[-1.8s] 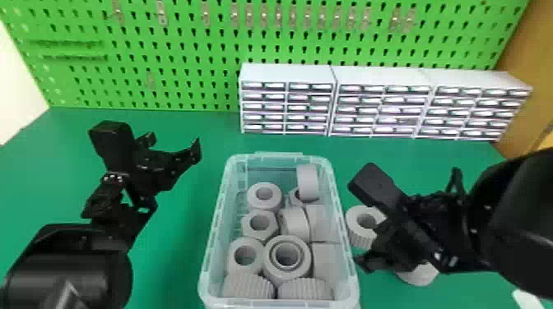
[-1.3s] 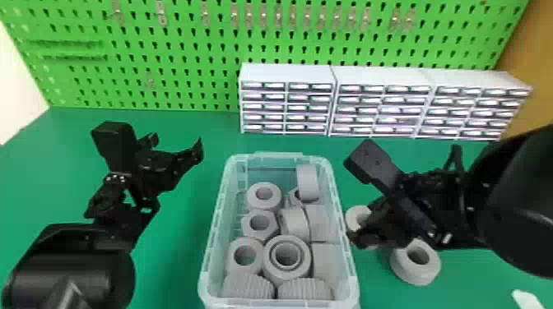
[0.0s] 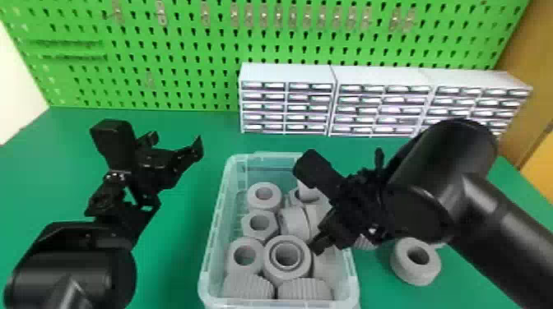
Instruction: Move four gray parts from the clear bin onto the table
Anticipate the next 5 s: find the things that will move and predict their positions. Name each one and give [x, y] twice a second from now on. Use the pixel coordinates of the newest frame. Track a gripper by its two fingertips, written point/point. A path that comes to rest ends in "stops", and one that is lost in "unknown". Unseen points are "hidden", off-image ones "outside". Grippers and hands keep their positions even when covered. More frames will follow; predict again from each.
gray bearing: [287, 260] [287, 260] [287, 260] [287, 260] [287, 260] [287, 260] [287, 260] [286, 251] [285, 235] [284, 220] [308, 185]
robot's right gripper: [310, 243]/[327, 221] [292, 250]/[305, 227] [294, 241]/[306, 216] [289, 242]/[300, 218] [284, 247]/[295, 223] [285, 252]/[295, 229] [285, 253]/[295, 230] [285, 245]/[289, 237] [284, 243]/[287, 234] [284, 212]/[289, 204] [301, 169]/[307, 162]

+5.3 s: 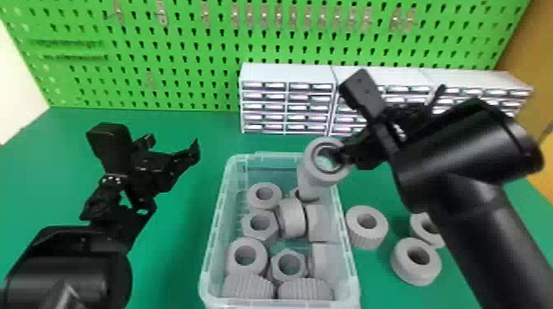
gray bearing: [326, 161] [391, 171] [464, 209] [505, 255] [465, 261] [466, 264] [470, 265] [472, 265] [468, 265] stops
robot's right gripper: [331, 151]/[338, 145] [398, 162]/[407, 157] [474, 200]/[485, 196] [521, 247]/[534, 245] [475, 253]/[486, 250] [475, 257]/[486, 254] [476, 259]/[486, 257] [478, 258]/[503, 249] [477, 256]/[506, 246] [470, 242]/[500, 232] [436, 198]/[464, 188]

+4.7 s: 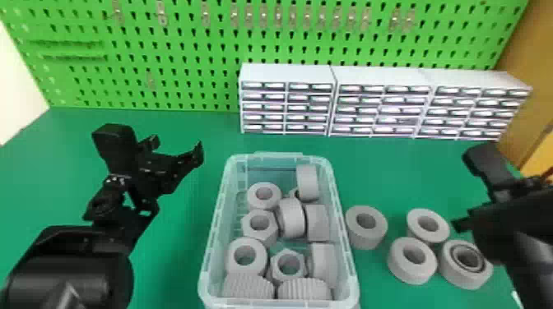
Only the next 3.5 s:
robot's left gripper: [164, 138]/[203, 143] [166, 139]/[205, 145] [166, 138]/[205, 143] [157, 130]/[197, 134] [135, 121]/[176, 124] [134, 115]/[176, 120] [135, 112]/[178, 118] [139, 115]/[182, 121]
robot's right gripper: [458, 225]/[488, 215] [423, 179]/[451, 170] [385, 153]/[411, 147] [365, 153]/[393, 146] [377, 146]/[405, 140] [380, 146]/[408, 141] [376, 146]/[403, 142] [368, 155]/[395, 151]

